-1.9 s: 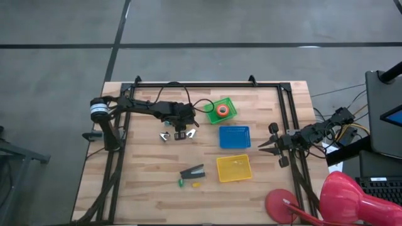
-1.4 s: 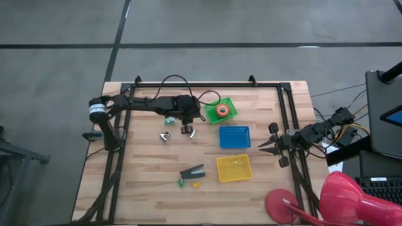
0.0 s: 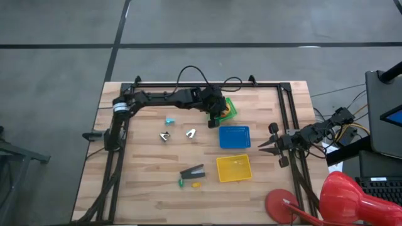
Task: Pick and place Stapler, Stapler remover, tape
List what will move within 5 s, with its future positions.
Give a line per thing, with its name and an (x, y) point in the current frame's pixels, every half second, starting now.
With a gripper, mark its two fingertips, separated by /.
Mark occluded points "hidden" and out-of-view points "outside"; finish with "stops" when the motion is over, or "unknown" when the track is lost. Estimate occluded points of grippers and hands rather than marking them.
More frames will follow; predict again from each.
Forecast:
robot's left gripper: (223, 110)/(223, 112) (223, 109)/(223, 111) (221, 108)/(221, 110) (223, 109)/(223, 111) (223, 109)/(223, 112) (218, 104)/(219, 109) (204, 118)/(204, 123) (199, 122)/(200, 127) (190, 124)/(193, 128) (186, 125)/(189, 128) (187, 129)/(189, 132)

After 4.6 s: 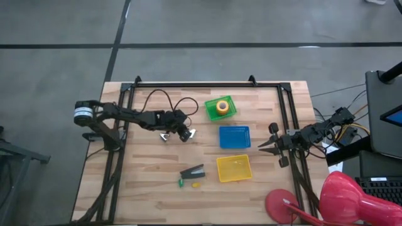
white staple remover: (191, 133) (191, 133) (191, 133) (191, 133) (194, 136) (205, 133) (218, 135) (229, 139) stops
robot's left gripper: (186, 126)/(188, 129) (187, 130)/(190, 132) (187, 131)/(190, 134) (188, 133)/(189, 134) (191, 133)/(191, 133) (202, 130)/(202, 130) (217, 133)/(217, 133) (227, 136)/(227, 136) (226, 136)/(227, 136) (226, 139)/(227, 140) (205, 127)/(206, 129)

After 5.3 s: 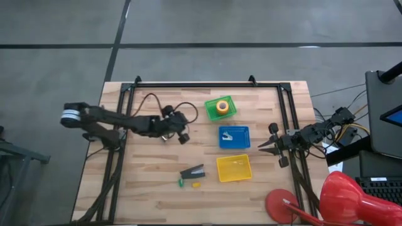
teal staple remover: hidden hidden hidden hidden (170, 121) (170, 121) (170, 121) (169, 121) (169, 119) (183, 121) (203, 127)
robot's left gripper: (188, 120)/(188, 121) (181, 121)/(181, 121) (180, 121)/(180, 122) (175, 120)/(176, 124) (168, 123)/(169, 126) (167, 120)/(167, 124) (169, 120)/(169, 124) (168, 119)/(168, 121) (168, 119)/(168, 119) (184, 122)/(184, 122) (201, 125)/(201, 125)

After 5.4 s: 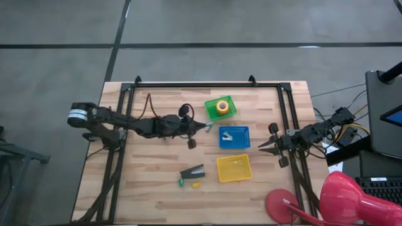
teal staple remover: (209, 127) (224, 133) (229, 139) (233, 143) stops
robot's left gripper: (206, 125)/(206, 125) (220, 131)/(220, 131) (225, 136)/(225, 137) (222, 136)/(222, 138) (191, 128)/(191, 130) (174, 131)/(175, 133) (163, 137)/(164, 139) (163, 135)/(163, 139) (162, 136)/(163, 139) (165, 136)/(165, 139) (167, 137)/(167, 138)

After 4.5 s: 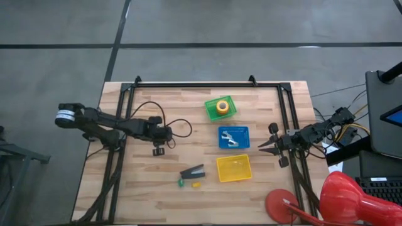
dark metal staple remover: hidden hidden hidden (208, 137) (219, 137) (227, 137) (230, 139) stops
robot's left gripper: (165, 136)/(165, 139) (167, 137)/(167, 138) (184, 138)/(184, 138) (207, 141)/(207, 141) (223, 140)/(223, 140) (223, 136)/(224, 137) (221, 140)/(221, 143) (201, 153)/(201, 156) (196, 159)/(196, 165) (196, 162)/(196, 169) (195, 163)/(196, 170)

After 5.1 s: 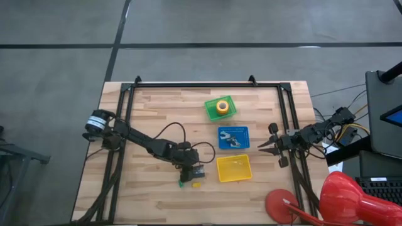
black stapler: (193, 172) (193, 172) (195, 172) (197, 173) (199, 173) (201, 173) (205, 173) (211, 172) (221, 172) (231, 166) (232, 164)
robot's left gripper: (196, 164)/(196, 170) (197, 165)/(197, 167) (200, 165)/(200, 167) (202, 166)/(202, 167) (203, 166)/(203, 168) (206, 166)/(206, 168) (208, 165)/(208, 166) (214, 164)/(213, 166) (225, 165)/(225, 167) (234, 157)/(234, 159) (234, 158)/(234, 160)

